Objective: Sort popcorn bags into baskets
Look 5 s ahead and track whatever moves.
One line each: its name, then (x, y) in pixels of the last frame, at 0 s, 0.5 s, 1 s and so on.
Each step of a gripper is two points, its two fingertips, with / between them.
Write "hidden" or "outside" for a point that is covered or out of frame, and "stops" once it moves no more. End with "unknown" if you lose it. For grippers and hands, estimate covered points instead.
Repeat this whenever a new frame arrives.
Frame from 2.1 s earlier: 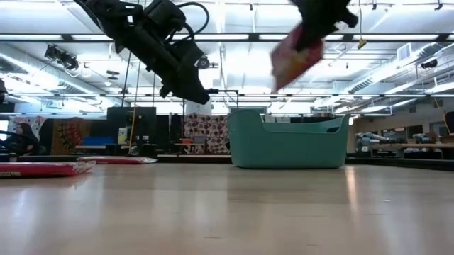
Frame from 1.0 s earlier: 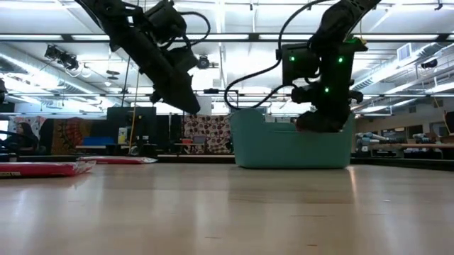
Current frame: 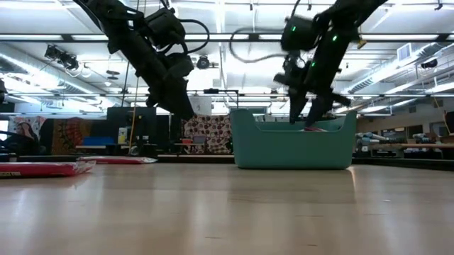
red popcorn bag: (37, 169) (37, 169) (77, 171) (117, 172) (187, 175) (187, 175) (187, 175) (186, 173) (172, 147) (219, 171) (236, 152)
teal plastic basket: (293, 142) (311, 142) stops
robot's left gripper: (189, 119)/(192, 116) (153, 117)/(155, 115) (36, 121)/(35, 120) (71, 168)/(77, 167) (183, 115)/(186, 112) (74, 146)/(76, 144) (111, 197)/(113, 197) (148, 191)/(150, 190) (157, 188)/(156, 189) (164, 185)/(163, 186) (180, 179)/(179, 181)
robot's right gripper: (292, 123)/(306, 127) (304, 128)/(319, 130) (287, 62)/(299, 71) (302, 18)/(309, 36) (300, 17)/(307, 38) (264, 107)/(278, 122) (234, 159)/(265, 179) (195, 126)/(220, 163) (198, 75)/(212, 123) (229, 153)/(255, 180) (210, 156)/(226, 176)

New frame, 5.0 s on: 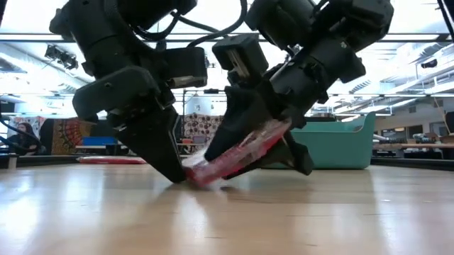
red popcorn bag: (236, 152) (268, 89) (314, 83) (320, 100) (327, 117) (336, 131) (356, 131) (360, 131) stops
teal plastic basket: (311, 142) (311, 142) (311, 142) (312, 142) (313, 142) (317, 142) (332, 142) stops
robot's left gripper: (180, 179)/(179, 181) (149, 132)/(149, 133) (160, 116)/(160, 117) (161, 123)/(161, 123) (155, 125)/(157, 125) (138, 129)/(141, 129) (130, 141)/(137, 143) (126, 150)/(134, 151) (142, 166)/(148, 164) (148, 146)/(154, 147) (121, 153)/(129, 158)
robot's right gripper: (210, 156)/(226, 176) (275, 85)/(277, 86) (336, 104)/(338, 103) (353, 134)/(357, 131) (336, 133)/(351, 125) (303, 115)/(320, 115) (326, 134)/(339, 131) (293, 82)/(305, 87) (268, 44)/(278, 54) (267, 36)/(276, 47) (276, 36)/(284, 47)

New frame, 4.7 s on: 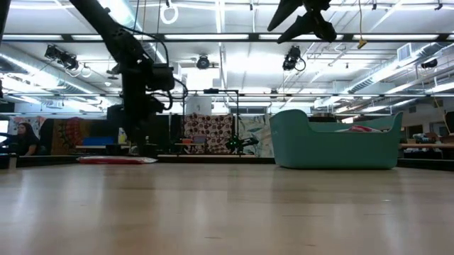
red popcorn bag: (117, 160) (130, 160) (142, 161) (154, 163) (156, 163) (169, 164) (178, 165) (187, 166) (191, 167) (190, 164) (192, 144)
robot's left gripper: (134, 141)/(141, 145) (126, 161)/(135, 162) (156, 151)/(163, 145) (143, 133)/(151, 135) (122, 154)/(130, 157) (133, 168)/(140, 168) (133, 175)/(137, 170) (79, 177)/(70, 162) (117, 164)/(110, 160) (150, 173)/(142, 176) (161, 172)/(153, 175)
robot's right gripper: (269, 32)/(277, 43) (276, 34)/(284, 45) (271, 43)/(279, 52) (251, 12)/(257, 26) (248, 4)/(255, 19) outside/(210, 16) outside/(236, 7) outside/(240, 13) (195, 117)/(237, 141) (187, 149)/(208, 173) (184, 137)/(194, 151)

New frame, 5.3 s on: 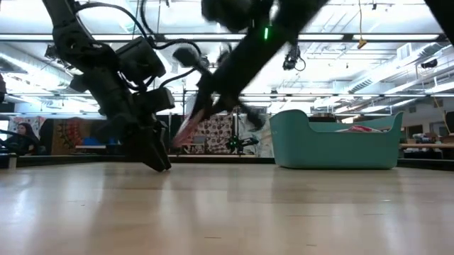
red popcorn bag: (192, 125) (314, 71) (359, 110) (358, 124) (357, 126) (357, 126) (358, 127) (359, 127) stops
robot's left gripper: (164, 171)/(158, 174) (163, 157)/(160, 159) (165, 146)/(166, 147) (185, 121)/(186, 122) (186, 120)/(188, 119) (175, 129)/(177, 128) stops
robot's right gripper: (190, 123)/(192, 125) (320, 66)/(322, 66) (367, 110)/(370, 109) (365, 122)/(374, 119) (301, 118)/(313, 119) (313, 149)/(324, 147) (300, 123)/(308, 124) (316, 139)/(312, 138) (332, 168)/(325, 166) (322, 155)/(322, 155) (326, 134)/(326, 134)

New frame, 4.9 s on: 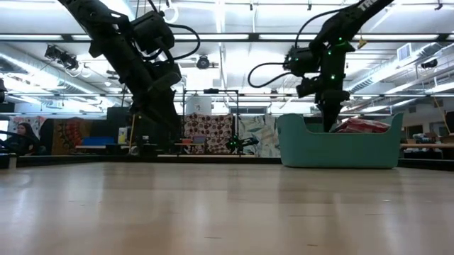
red popcorn bag: (362, 133) (363, 133) (366, 133) (367, 133) (372, 133) (379, 132) (394, 132) (382, 132) (377, 132) (364, 132) (360, 132)
red popcorn bag: (362, 127) (363, 127) (366, 127) (367, 127) (371, 127) (378, 125) (392, 125) (381, 125) (376, 125) (362, 125) (359, 124)
teal plastic basket: (340, 142) (340, 142) (343, 142) (344, 142) (347, 142) (354, 142) (364, 142) (355, 142) (352, 142) (337, 142) (333, 142)
robot's left gripper: (172, 130)/(178, 128) (172, 130)/(178, 128) (165, 135)/(169, 133) (168, 133)/(172, 132) (165, 134)/(169, 133) (164, 135)/(168, 134) (164, 136)/(168, 134) (163, 135)/(167, 134) (163, 136)/(167, 134) (156, 128)/(159, 127) (152, 96)/(158, 93)
robot's right gripper: (325, 132)/(324, 132) (318, 151)/(329, 149) (328, 160)/(332, 158) (328, 155)/(330, 155) (334, 164)/(337, 162) (340, 163)/(346, 160) (358, 171)/(361, 169) (345, 160)/(345, 160) (332, 143)/(335, 143) (302, 144)/(317, 144) (277, 145)/(301, 151)

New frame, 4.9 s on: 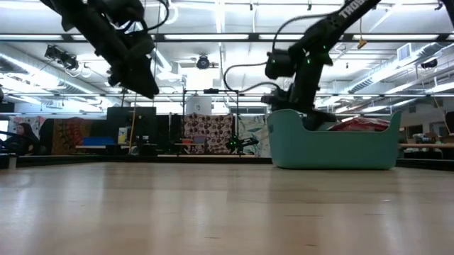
teal plastic basket: (333, 142) (331, 141) (329, 141) (330, 142) (330, 142) (330, 142) (331, 142) (334, 142) (336, 142) (339, 142) (345, 142)
robot's left gripper: (153, 98)/(158, 95) (150, 98)/(157, 95) (151, 97)/(158, 94) (137, 107)/(143, 105) (143, 104)/(149, 101) (180, 104)/(185, 99) (179, 110)/(184, 105) (191, 107)/(195, 103) (193, 127)/(196, 122) (179, 138)/(184, 135) (178, 138)/(184, 134)
robot's right gripper: (277, 138)/(299, 144) (290, 168)/(314, 165) (300, 164)/(305, 163) (284, 132)/(287, 133) (282, 125)/(285, 127) (284, 128)/(289, 132) (282, 128)/(294, 135) (302, 117)/(313, 119) (325, 144)/(322, 144) (335, 166)/(332, 165) (339, 174)/(339, 174)

